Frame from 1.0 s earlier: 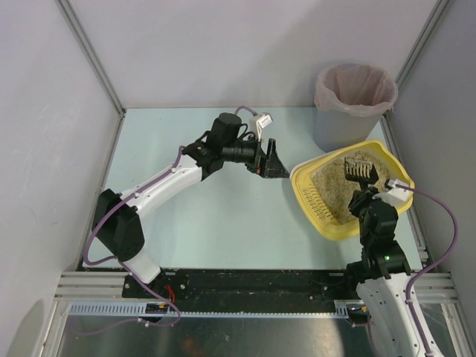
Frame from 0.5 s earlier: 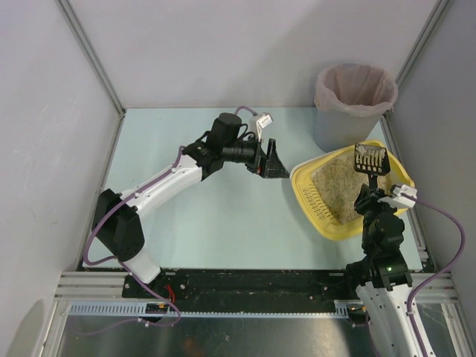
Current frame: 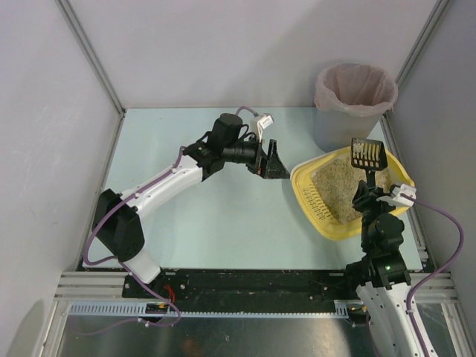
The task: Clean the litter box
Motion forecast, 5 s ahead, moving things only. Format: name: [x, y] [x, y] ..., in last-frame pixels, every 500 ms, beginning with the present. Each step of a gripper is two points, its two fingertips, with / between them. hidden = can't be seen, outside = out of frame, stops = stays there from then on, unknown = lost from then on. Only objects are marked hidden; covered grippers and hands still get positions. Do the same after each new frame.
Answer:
black slotted litter scoop: [370, 165] [372, 168] [369, 168] [374, 152] [378, 124] [384, 93] [381, 81] [372, 80] [376, 76] [372, 74] [384, 68]
small beige litter clumps: [366, 155] [363, 158] [359, 157] [362, 140] [365, 114] [370, 87] [370, 76] hidden hidden hidden hidden
robot's left gripper: [276, 169]/[290, 176] [278, 170]/[291, 177] [267, 162]/[282, 173] [267, 162]/[282, 173] [263, 161]/[279, 174] [262, 161]/[278, 174] [262, 162]/[278, 175] [263, 163]/[278, 176] stops
robot's right gripper: [363, 181]/[368, 183] [364, 184]/[369, 186] [362, 184]/[368, 186] [368, 168]/[373, 170] [373, 138]/[379, 140] [381, 106]/[387, 106] [387, 92]/[394, 90] [375, 98]/[379, 93] [377, 90]/[379, 85] [375, 88]/[376, 84] [383, 89]/[389, 85]

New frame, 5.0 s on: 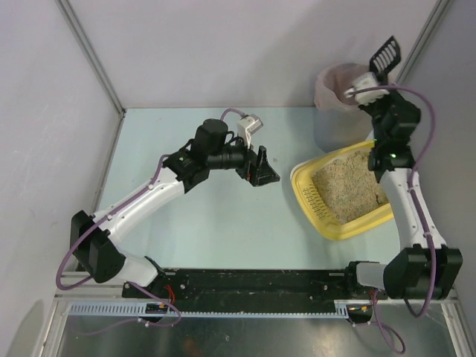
black slotted litter scoop: [384, 68] [382, 77] [381, 95] [385, 138] [382, 170] [366, 181] [358, 186] [357, 185] [355, 186] stops
robot's left gripper: [265, 165]/[280, 178] [266, 165]/[280, 179] [258, 157]/[276, 170] [222, 138]/[246, 146] [198, 132]/[226, 137] [196, 130]/[222, 134] [194, 132]/[220, 135] [196, 134]/[221, 137] [197, 134]/[222, 138] [192, 134]/[217, 135] [179, 130]/[203, 132]
robot's right gripper: [386, 89]/[392, 85] [380, 96]/[386, 95] [383, 115]/[388, 116] [376, 158]/[381, 161] [378, 182]/[382, 186] [359, 187]/[363, 191] [353, 185]/[357, 189] [354, 184]/[360, 192] [345, 175]/[362, 193] [344, 166]/[364, 180] [362, 149]/[388, 158]

